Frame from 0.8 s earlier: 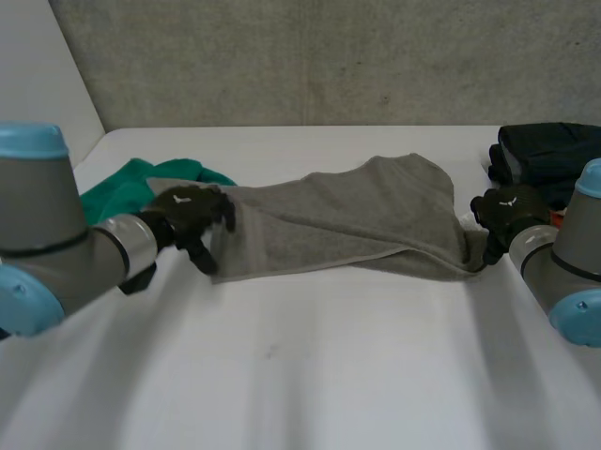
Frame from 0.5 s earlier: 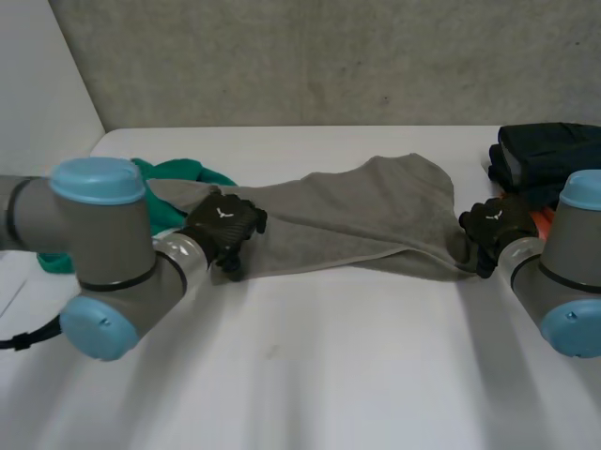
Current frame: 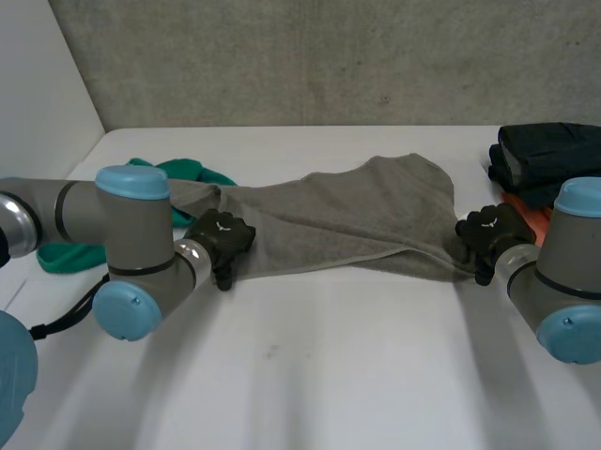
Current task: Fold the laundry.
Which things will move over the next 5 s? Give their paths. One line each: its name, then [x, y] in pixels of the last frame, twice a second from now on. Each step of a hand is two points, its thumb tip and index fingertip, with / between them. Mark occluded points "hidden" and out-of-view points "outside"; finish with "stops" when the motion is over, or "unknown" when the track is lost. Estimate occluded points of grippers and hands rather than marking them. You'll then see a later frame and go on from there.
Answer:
grey towel: [340, 219] [340, 219] [340, 219] [340, 219] [340, 220] [338, 221] [338, 222] [339, 222] [339, 222] [336, 214] [367, 214]
left robot hand: [224, 286]/[249, 247] [226, 279]/[250, 244] [237, 269]/[264, 229] [248, 263]/[277, 221] [256, 262]/[279, 232] [247, 224]/[267, 200] [258, 232]/[280, 204] [275, 252]/[299, 218] [291, 271]/[318, 232] [299, 271]/[326, 223] [304, 254]/[320, 217]
right robot hand: [483, 281]/[464, 245] [484, 284]/[464, 247] [483, 281]/[466, 246] [482, 281]/[467, 247] [481, 287]/[465, 254] [480, 285]/[463, 250] [488, 279]/[469, 242] [499, 271]/[476, 232] [509, 262]/[484, 223] [484, 199]/[463, 176] [501, 113]/[477, 94]

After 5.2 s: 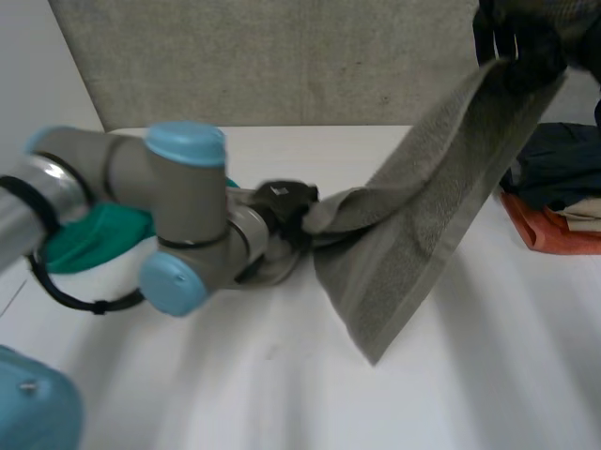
grey towel: [389, 217] [306, 228] [283, 203] [273, 210] [269, 222] [267, 224] [270, 219] [333, 173] [319, 142] [305, 111] [319, 212]
left robot hand: [302, 244]/[312, 217] [208, 159]/[224, 137] [188, 193]/[199, 174] [152, 231]/[165, 203] [141, 263]/[158, 232] [149, 293]/[173, 261] [150, 256]/[166, 240] [100, 98]/[109, 77] [118, 106]/[130, 87] [137, 114]/[150, 97] [164, 256]/[177, 235]
right robot hand: [516, 82]/[489, 62] [468, 190]/[455, 173] [443, 220]/[430, 201] [448, 247]/[435, 226] [459, 260]/[445, 240] [456, 268]/[442, 248] [460, 268]/[446, 247] [599, 137]/[587, 116] [562, 134]/[550, 112] [524, 131]/[514, 107] [498, 258]/[484, 235]

